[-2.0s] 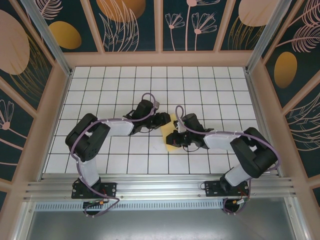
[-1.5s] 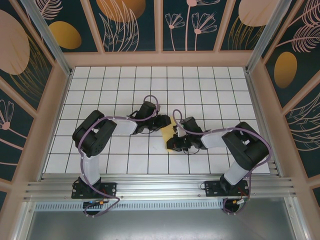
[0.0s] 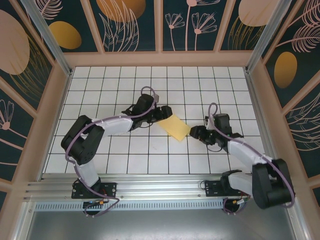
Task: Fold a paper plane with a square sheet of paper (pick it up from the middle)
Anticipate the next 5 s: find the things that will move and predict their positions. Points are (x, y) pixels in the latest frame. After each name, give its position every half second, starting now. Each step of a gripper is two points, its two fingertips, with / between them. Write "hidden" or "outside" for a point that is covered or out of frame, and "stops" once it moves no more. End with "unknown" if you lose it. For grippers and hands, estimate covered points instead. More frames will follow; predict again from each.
yellow sheet of paper: (174, 127) (174, 127) (173, 129) (168, 134) (168, 134) (169, 134) (169, 134) (169, 133) stops
robot's left gripper: (162, 116)/(171, 112) (158, 116)/(166, 113) (159, 119)/(167, 115) (157, 119)/(166, 116) (145, 125)/(155, 122) (149, 130)/(158, 128) (157, 135)/(166, 135) (167, 142)/(179, 148) (163, 144)/(175, 152) (165, 145)/(173, 150) (167, 147)/(169, 148)
robot's right gripper: (190, 133)/(195, 136) (184, 120)/(190, 123) (181, 126)/(184, 127) (178, 136)/(179, 136) (177, 141)/(178, 142) (171, 138)/(176, 142) (172, 132)/(175, 133) stops

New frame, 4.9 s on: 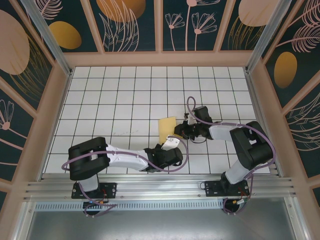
robot's right gripper: (173, 133)/(174, 134) (175, 132)/(179, 135) (176, 126)/(179, 128) (171, 132)/(172, 132) (171, 132)/(172, 133) (170, 132)/(172, 132) (172, 124)/(176, 123) (172, 137)/(175, 132) (170, 141)/(171, 137) (170, 143)/(170, 139) (170, 142)/(170, 141)

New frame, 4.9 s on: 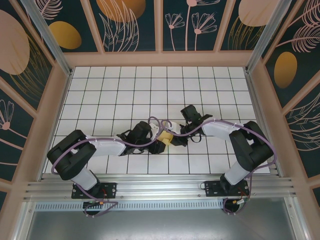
robot's left gripper: (161, 145)/(165, 147) (164, 141)/(166, 142) (164, 139)/(165, 139) (167, 139)/(167, 139) (165, 140)/(166, 140) (161, 138)/(162, 138) stops
robot's right gripper: (170, 142)/(170, 141) (170, 143)/(170, 141) (171, 130)/(175, 122) (175, 125)/(177, 125) (168, 124)/(170, 124) (169, 125)/(171, 124) (169, 125)/(171, 124) (169, 125)/(171, 124) (169, 125)/(171, 124) (171, 121)/(174, 121) (170, 137)/(170, 137)

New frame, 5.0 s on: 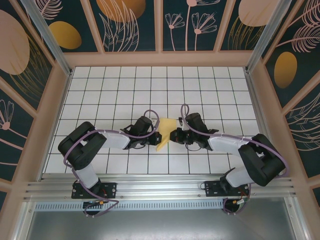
robot's left gripper: (160, 138)/(161, 139) (160, 138)/(161, 139) (160, 138)/(161, 138) (160, 138)/(160, 138) (160, 138)/(160, 138) (160, 138)/(160, 138) (159, 138)/(160, 138) (158, 138)/(160, 138) (151, 133)/(156, 133) (162, 140)/(164, 140) (164, 142)/(166, 141)

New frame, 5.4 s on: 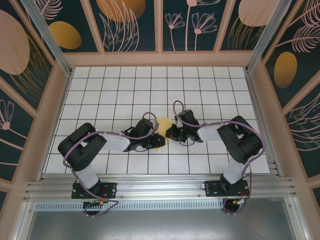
robot's left gripper: (163, 144)/(165, 143) (160, 146)/(162, 145) (159, 143)/(163, 142) (162, 146)/(165, 146) (160, 148)/(163, 147) (159, 150)/(162, 150) (159, 139)/(163, 138) (163, 139)/(167, 138) (162, 143)/(165, 142) (161, 143)/(162, 142) (161, 143)/(162, 143)

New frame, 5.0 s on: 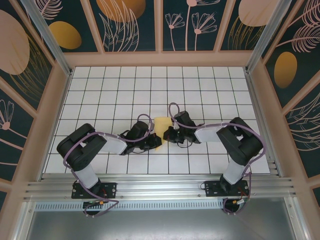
robot's left gripper: (161, 143)/(162, 143) (161, 143)/(161, 143) (161, 144)/(161, 143) (161, 144)/(162, 143) (158, 148)/(161, 147) (156, 152)/(158, 152) (151, 140)/(154, 140) (150, 137)/(154, 136) (155, 134)/(158, 133) stops
robot's right gripper: (164, 137)/(164, 137) (171, 131)/(171, 131) (177, 125)/(177, 125) (165, 133)/(166, 133) (165, 133)/(165, 133) (165, 133)/(165, 133) (166, 128)/(167, 129) (176, 128)/(180, 130) (169, 130)/(173, 132) (163, 126)/(167, 127) (168, 121)/(174, 122)

